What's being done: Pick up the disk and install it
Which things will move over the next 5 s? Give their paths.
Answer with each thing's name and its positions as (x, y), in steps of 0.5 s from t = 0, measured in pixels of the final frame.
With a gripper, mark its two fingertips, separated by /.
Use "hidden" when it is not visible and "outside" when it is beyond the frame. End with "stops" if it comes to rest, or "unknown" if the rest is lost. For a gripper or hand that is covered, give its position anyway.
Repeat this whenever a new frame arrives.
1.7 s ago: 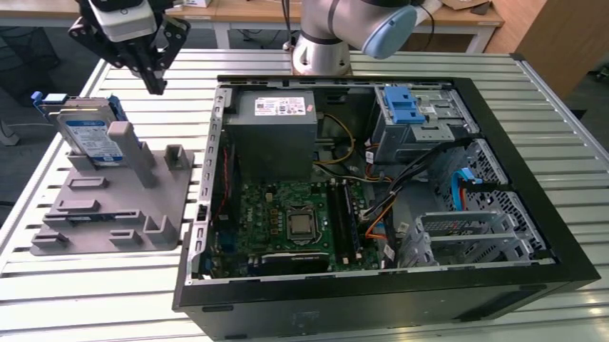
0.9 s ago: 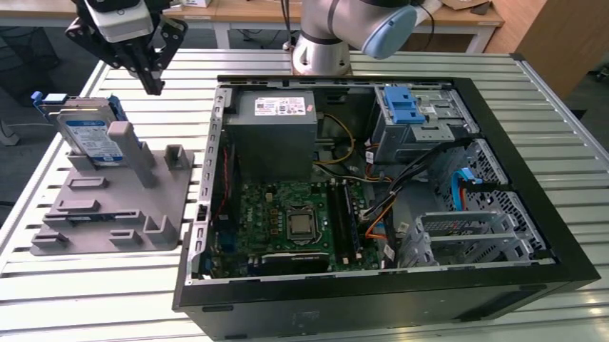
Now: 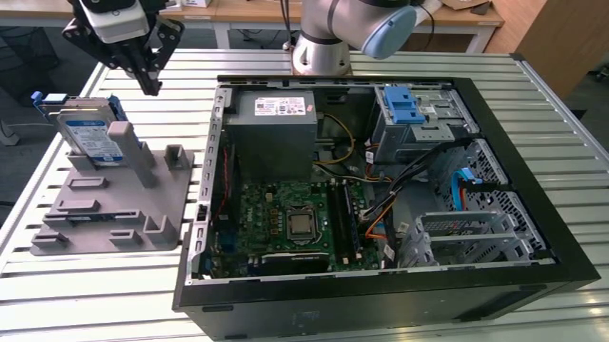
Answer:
gripper: (158, 94)/(154, 94) (156, 95)/(152, 94) (155, 95)/(151, 95) (153, 95)/(149, 95) (151, 95)/(147, 95) (149, 96)/(145, 96) (145, 94)/(142, 94) (142, 93)/(138, 93) (139, 93)/(135, 93) stops

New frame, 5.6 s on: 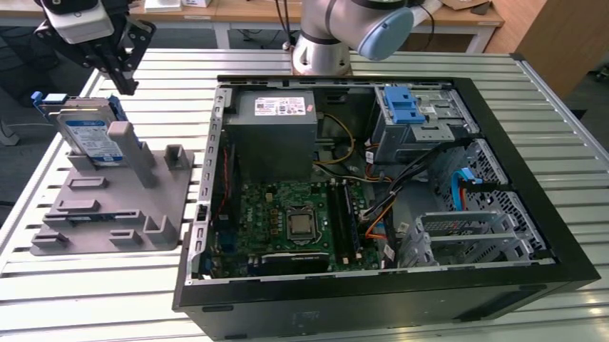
gripper: (134, 94)/(130, 94) (132, 94)/(129, 94) (131, 94)/(127, 94) (130, 95)/(126, 95) (128, 95)/(125, 95) (127, 95)/(123, 95) (125, 96)/(122, 96) (124, 96)/(120, 96) stops

